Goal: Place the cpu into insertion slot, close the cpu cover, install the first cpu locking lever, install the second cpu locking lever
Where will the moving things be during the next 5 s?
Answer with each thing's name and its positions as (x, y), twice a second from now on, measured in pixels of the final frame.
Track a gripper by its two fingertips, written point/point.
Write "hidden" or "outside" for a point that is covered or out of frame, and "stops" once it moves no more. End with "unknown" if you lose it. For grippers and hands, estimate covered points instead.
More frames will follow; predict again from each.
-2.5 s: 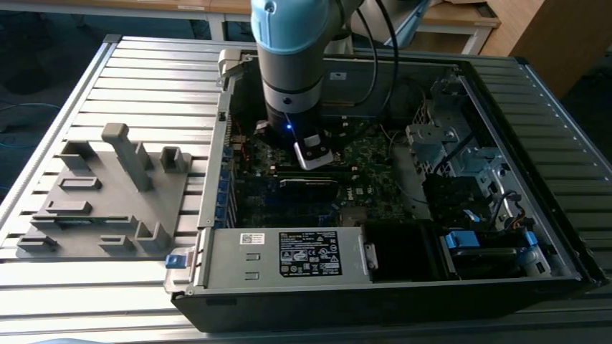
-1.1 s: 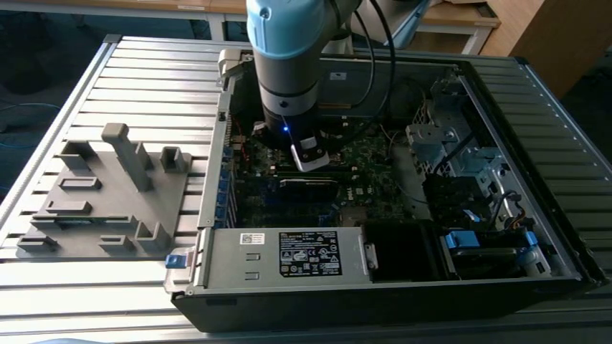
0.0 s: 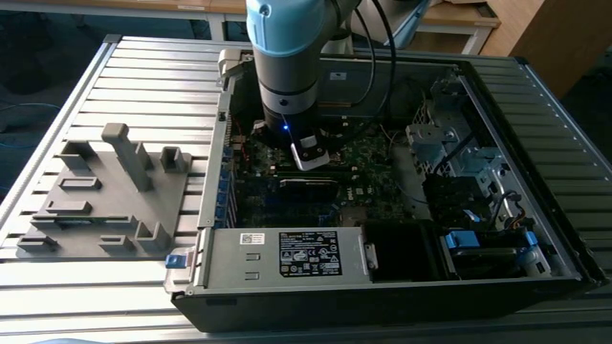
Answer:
gripper: (296, 161)/(295, 161) (296, 160)/(295, 160) (296, 159)/(295, 159) (296, 158)/(296, 158) (296, 157)/(296, 157) (297, 156)/(297, 156) (300, 156)/(299, 156) (304, 155)/(304, 155) (308, 155)/(308, 155) (309, 153)/(309, 153) (309, 150)/(309, 150)

